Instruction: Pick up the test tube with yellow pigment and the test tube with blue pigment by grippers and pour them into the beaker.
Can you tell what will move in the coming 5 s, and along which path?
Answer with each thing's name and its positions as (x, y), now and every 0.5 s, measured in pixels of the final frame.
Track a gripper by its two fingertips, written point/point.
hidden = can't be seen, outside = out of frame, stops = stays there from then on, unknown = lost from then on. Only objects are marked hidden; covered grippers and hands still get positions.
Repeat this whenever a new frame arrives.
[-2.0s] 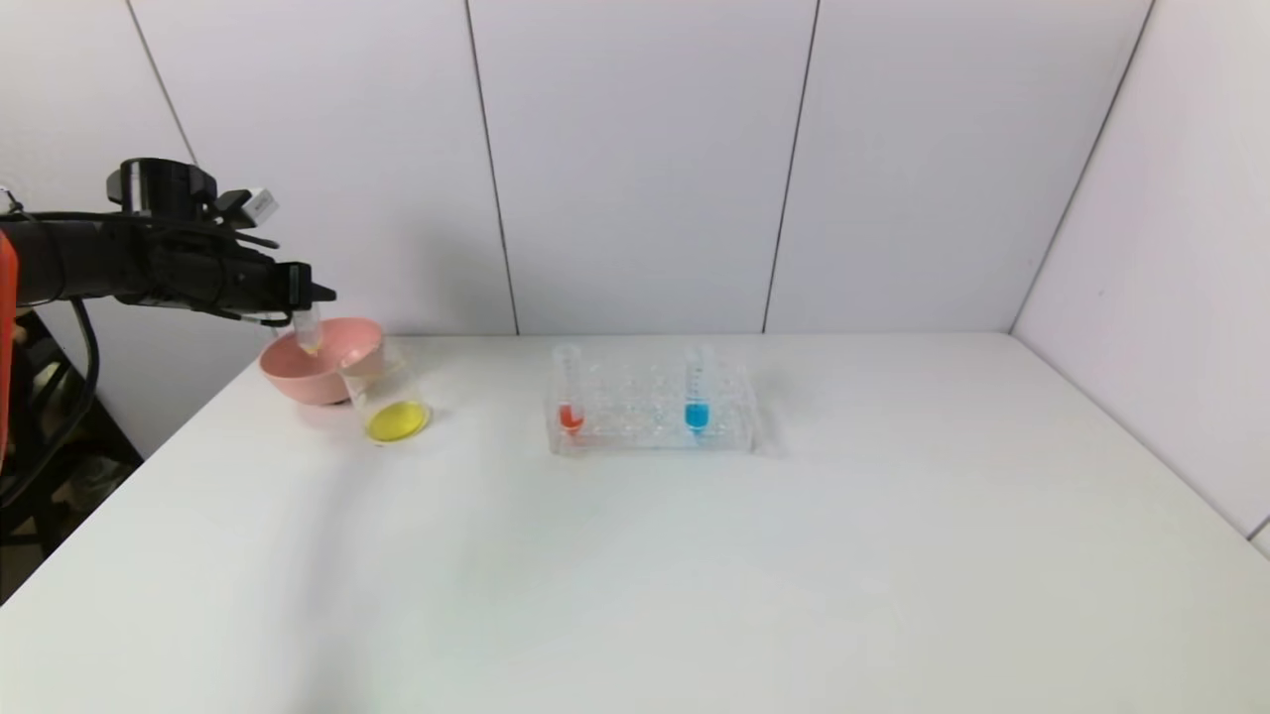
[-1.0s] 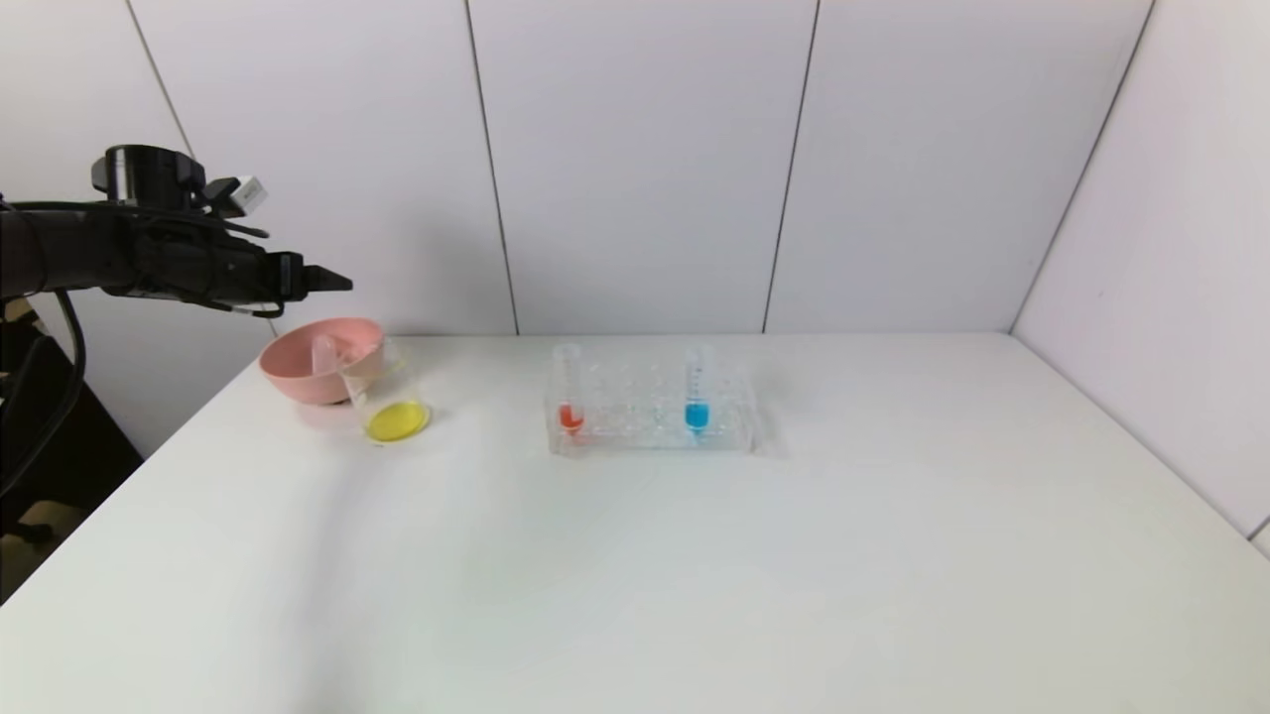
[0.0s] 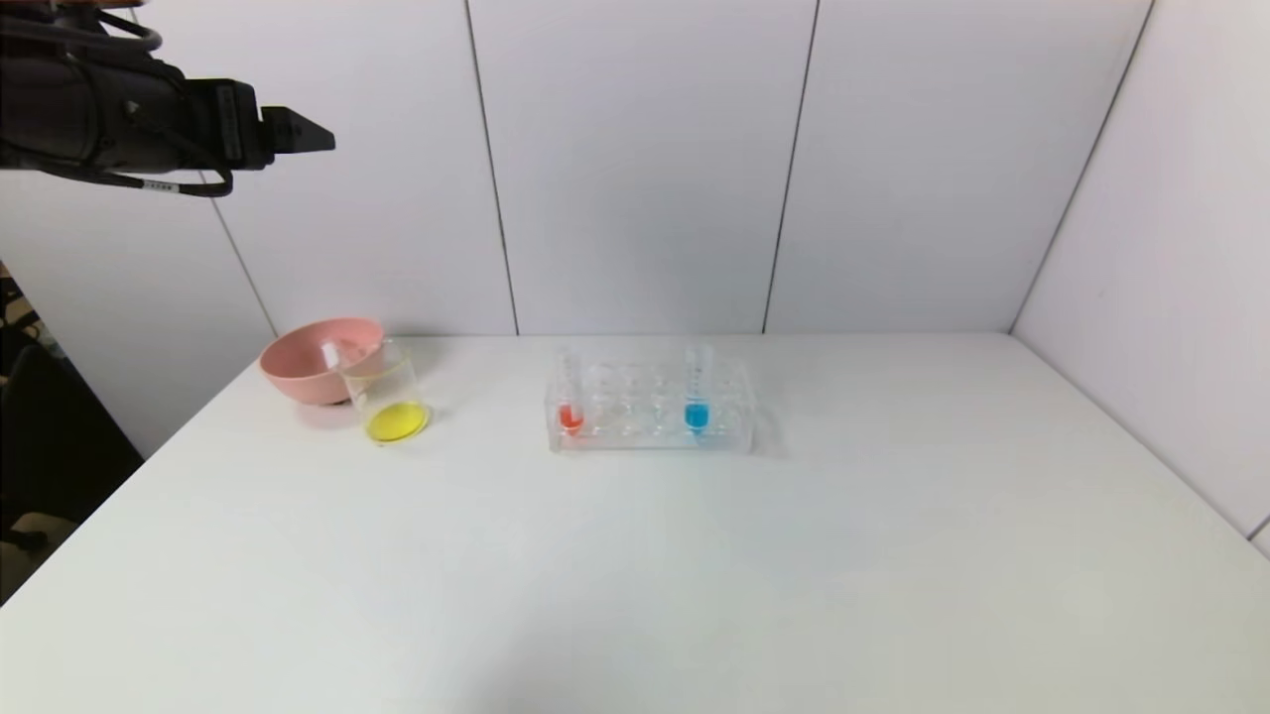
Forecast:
robot's left gripper: (206, 141)/(318, 138) (214, 244)/(348, 256) (274, 282)/(414, 277) (432, 331)/(569, 321) (546, 370)/(669, 366) (624, 381)/(732, 381) (637, 386)/(730, 386) (645, 389)/(731, 393) (647, 378)/(729, 385) (646, 368)/(727, 375) (655, 368)/(723, 374)

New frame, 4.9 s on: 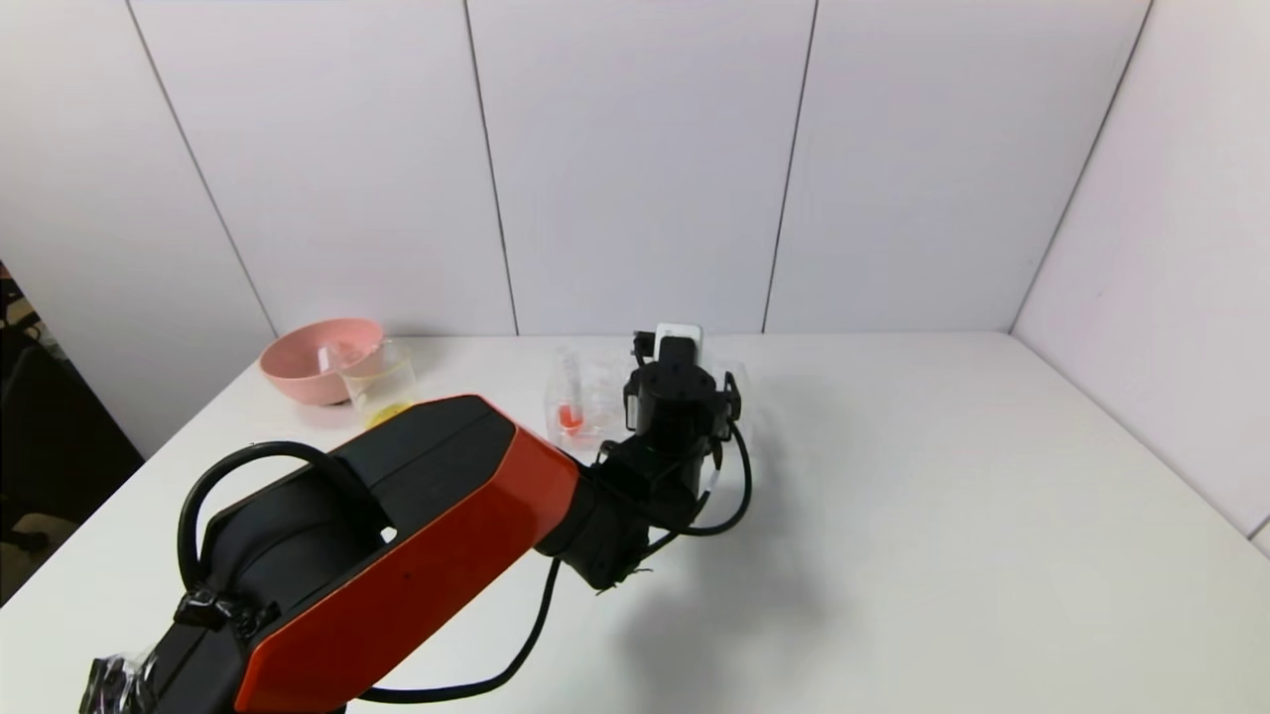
test tube with blue pigment: hidden hidden hidden hidden hidden hidden hidden hidden (385, 250) (293, 252) (256, 259)
robot's left gripper: (652, 367)/(725, 373) (682, 370)/(701, 371) (681, 367)/(699, 369) (681, 363)/(699, 364) (684, 351)/(703, 352) (692, 325)/(712, 327) (688, 288)/(711, 289) (561, 253)/(585, 254) (397, 231)/(421, 229) (269, 230)/(293, 227) (248, 247)/(272, 244)

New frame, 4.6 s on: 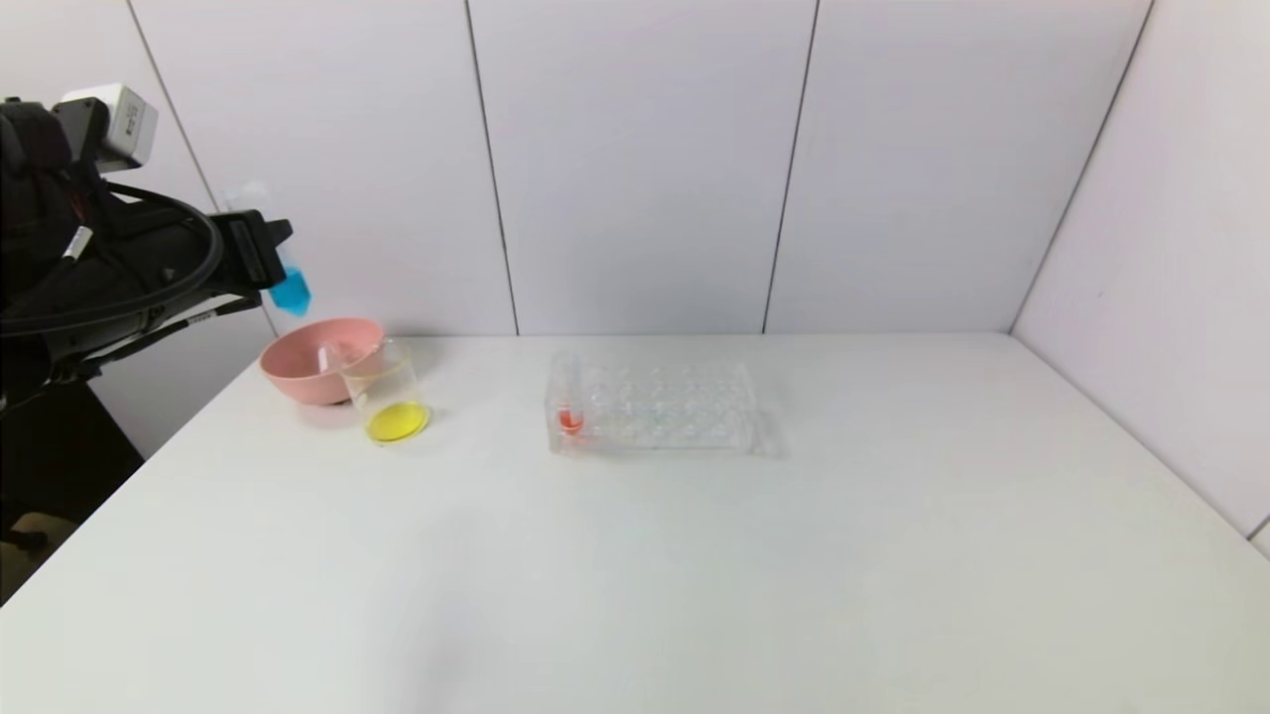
test tube with blue pigment: (272, 252) (252, 261) (232, 269) (223, 284) (225, 282) (231, 284) (250, 285) (252, 280) (267, 285) (273, 299) (279, 308)
robot's left gripper: (258, 232)/(282, 229) (245, 251)/(269, 248) (217, 254)/(240, 251) (210, 268)/(234, 265) (214, 261)/(237, 261) (229, 263)/(248, 267) (252, 267)/(267, 275) (253, 261)/(264, 273) (275, 268)/(282, 284) (283, 284)/(287, 300) (292, 292)/(295, 309)

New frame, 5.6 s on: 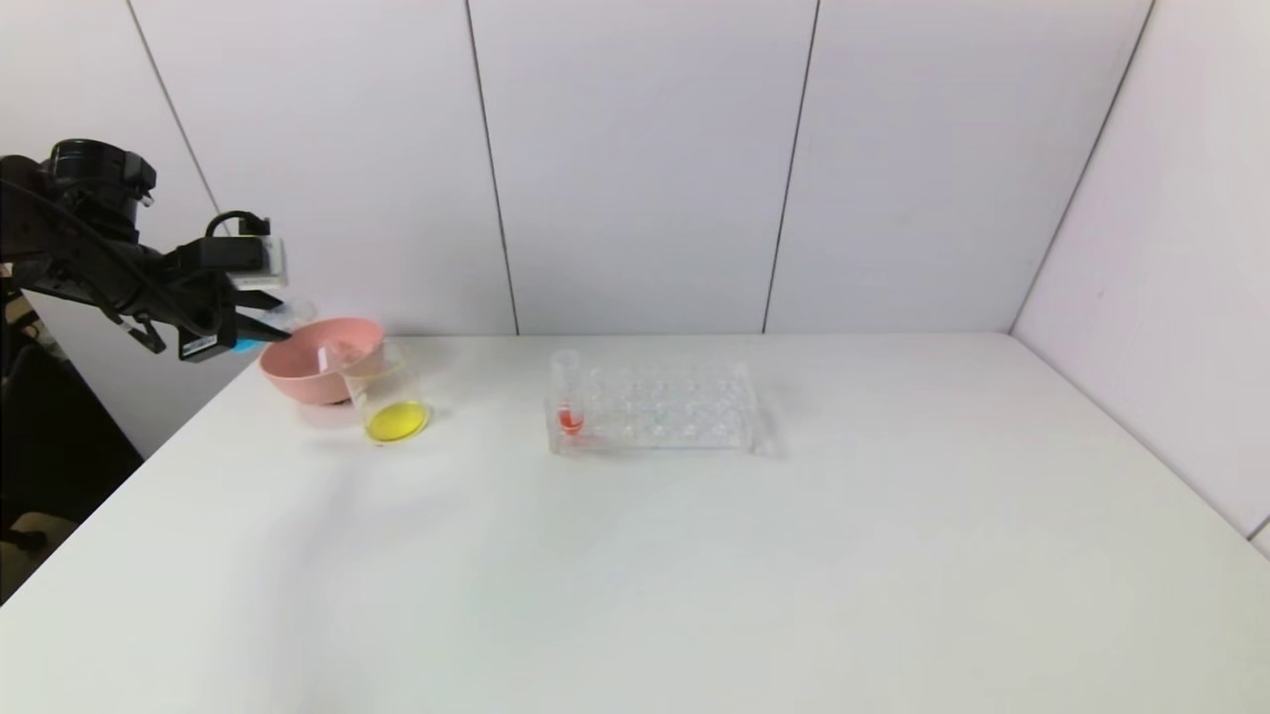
test tube with blue pigment: (274, 327) (287, 329) (293, 330) (298, 332) (302, 333) (307, 332) (306, 327) (309, 326) stops
robot's left gripper: (283, 313)/(284, 330) (294, 314)/(295, 331) (299, 317)/(300, 334) (306, 320)/(306, 337) (308, 321)/(307, 339) stops

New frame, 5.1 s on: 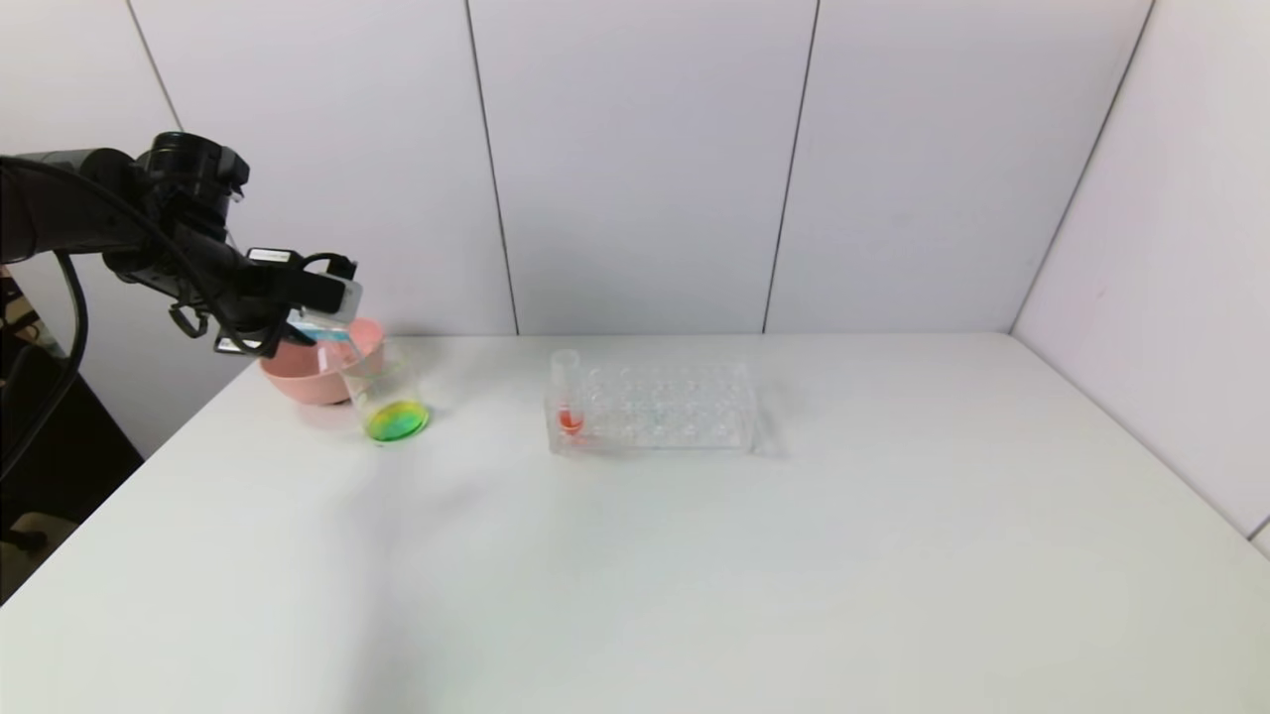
test tube with blue pigment: (320, 327) (320, 327) (321, 326) (323, 325) (325, 323) (303, 299) (296, 289) (290, 279) (291, 282) (311, 319) (331, 356)
robot's left gripper: (316, 318)/(311, 336) (314, 318)/(309, 335) (317, 316)/(311, 333) (317, 314)/(311, 331) (317, 312)/(310, 330) (307, 292)/(308, 310) (313, 257)/(325, 268) (293, 228)/(309, 231) (287, 264)/(302, 266) (290, 275)/(310, 276) (269, 271)/(329, 272)

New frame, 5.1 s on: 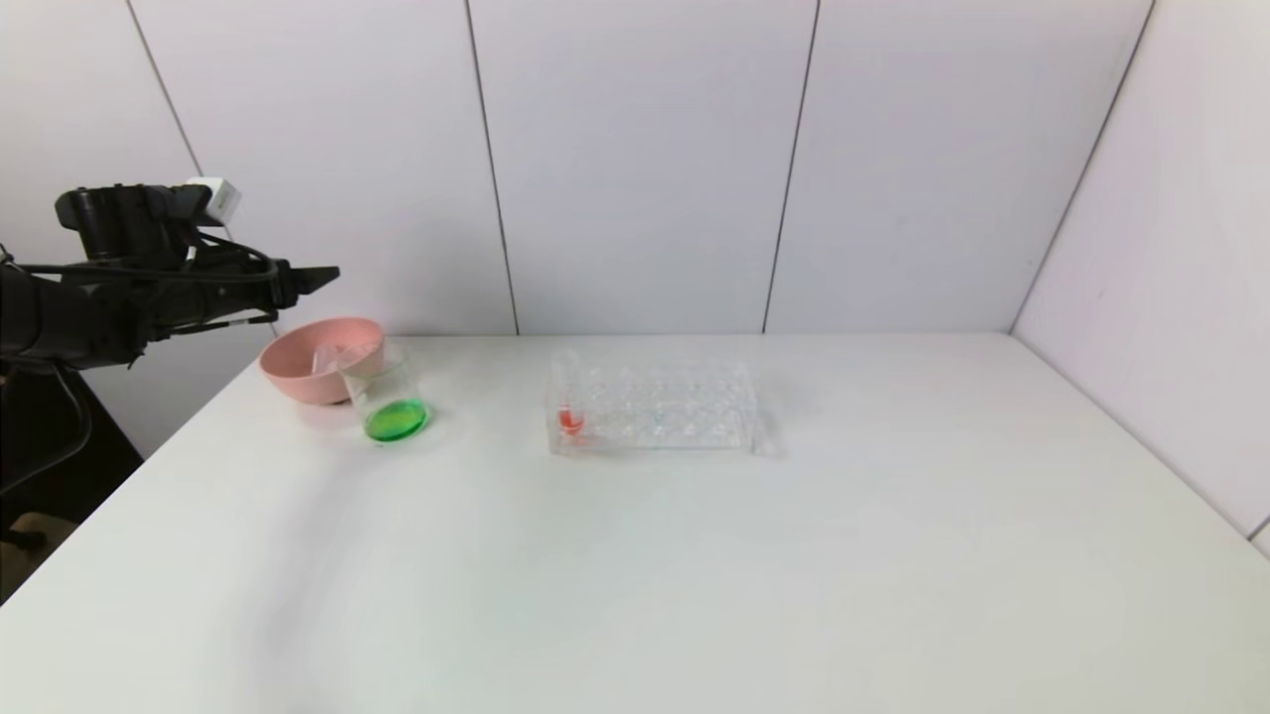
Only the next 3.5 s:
robot's left gripper: (267, 269)/(331, 270) (241, 205)/(316, 203) (127, 119)/(224, 113) outside outside outside outside outside

